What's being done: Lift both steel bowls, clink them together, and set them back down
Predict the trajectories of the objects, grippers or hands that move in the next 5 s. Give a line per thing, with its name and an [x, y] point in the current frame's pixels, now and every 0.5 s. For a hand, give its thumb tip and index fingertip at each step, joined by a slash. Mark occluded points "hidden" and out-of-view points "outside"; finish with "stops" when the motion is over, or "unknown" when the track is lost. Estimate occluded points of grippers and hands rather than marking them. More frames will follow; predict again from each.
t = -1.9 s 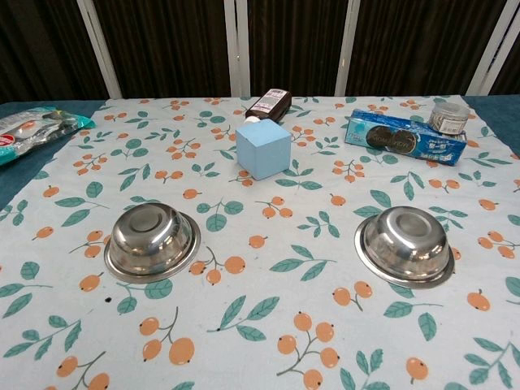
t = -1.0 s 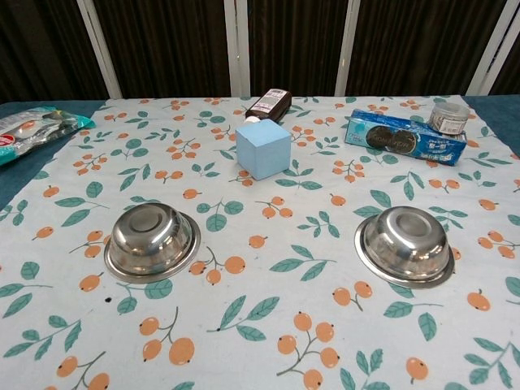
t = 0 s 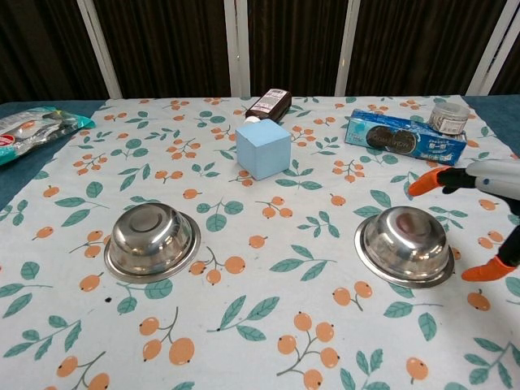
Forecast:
steel bowl: [152, 242] [152, 242] [152, 242] [152, 242] [152, 242] [152, 242] [152, 242] [152, 242] [152, 242] [158, 243] [154, 223]
steel bowl: [404, 246] [404, 246] [409, 254] [409, 257] [404, 249] [408, 227] [431, 207] [443, 191] [458, 188] [465, 183] [473, 170]
left robot hand: outside outside outside outside outside outside [42, 247]/[104, 158] [115, 264]/[167, 191] [136, 278]/[184, 209] [146, 266]/[182, 207] [140, 245]/[175, 184]
right robot hand: [463, 276]/[410, 192] [418, 278]/[372, 205] [406, 278]/[365, 214] [405, 278]/[369, 224] [400, 271]/[365, 219] [406, 251]/[366, 195] [427, 229]/[390, 175] [440, 213]/[401, 158] [454, 208]/[416, 155] [460, 204]/[422, 152] [468, 189]/[431, 136]

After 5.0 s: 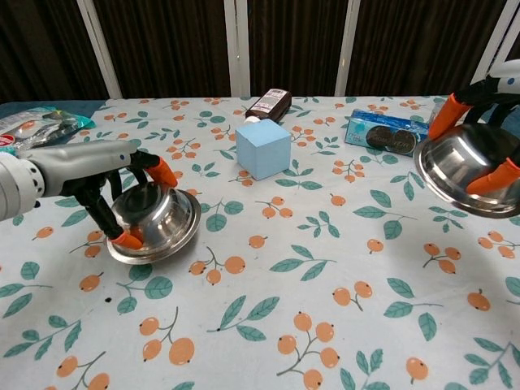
steel bowl: [154, 223] [127, 124] [129, 78] [150, 49] [194, 37] [232, 54] [254, 55] [231, 53] [256, 67] [241, 56] [263, 69]
steel bowl: [473, 170] [456, 117] [423, 55] [404, 32] [352, 46] [304, 54] [294, 49] [315, 53] [310, 55] [323, 51] [322, 53]
left robot hand: [140, 245]/[175, 184] [110, 148]/[129, 76] [116, 110]/[128, 25] [149, 76]/[142, 0] [195, 56]/[186, 0] [231, 80]/[221, 0] [265, 97]/[244, 0] [236, 92]/[217, 0] [266, 107]/[246, 6] [248, 92]/[227, 2] [272, 110]/[253, 1]
right robot hand: [468, 189]/[431, 136] [453, 125]/[422, 76] [438, 26]/[422, 13] [427, 0]/[410, 0] [364, 3]/[360, 0] [305, 10]/[313, 0] [283, 0]/[297, 0] [312, 3]/[318, 0] [303, 5]/[313, 0] [321, 2]/[326, 0] [315, 4]/[323, 0]

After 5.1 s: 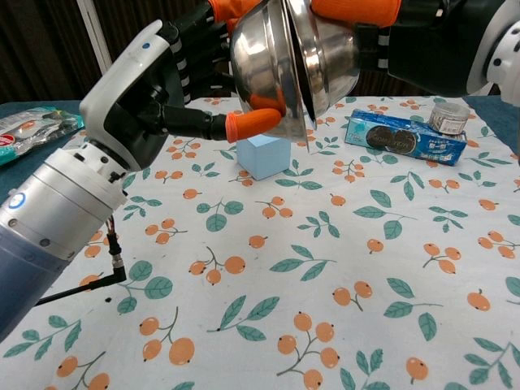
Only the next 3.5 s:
steel bowl: [270, 73] [216, 64] [146, 134] [111, 211] [147, 226] [177, 229] [180, 236] [180, 236]
steel bowl: [320, 54] [365, 51] [433, 81] [438, 171] [417, 221] [417, 215] [428, 228] [428, 228]
left robot hand: [279, 116]/[262, 1] [220, 106]/[208, 14] [135, 167]/[161, 85] [96, 232]/[136, 172] [133, 245]/[167, 189] [168, 250]/[198, 193] [184, 255]/[218, 176] [144, 207]/[188, 104]
right robot hand: [313, 5]/[322, 0] [368, 15]/[363, 6] [431, 91]/[396, 38] [444, 203]/[391, 144] [421, 249]/[373, 197] [418, 242]/[375, 193] [427, 249]/[372, 187] [462, 189]/[415, 115]

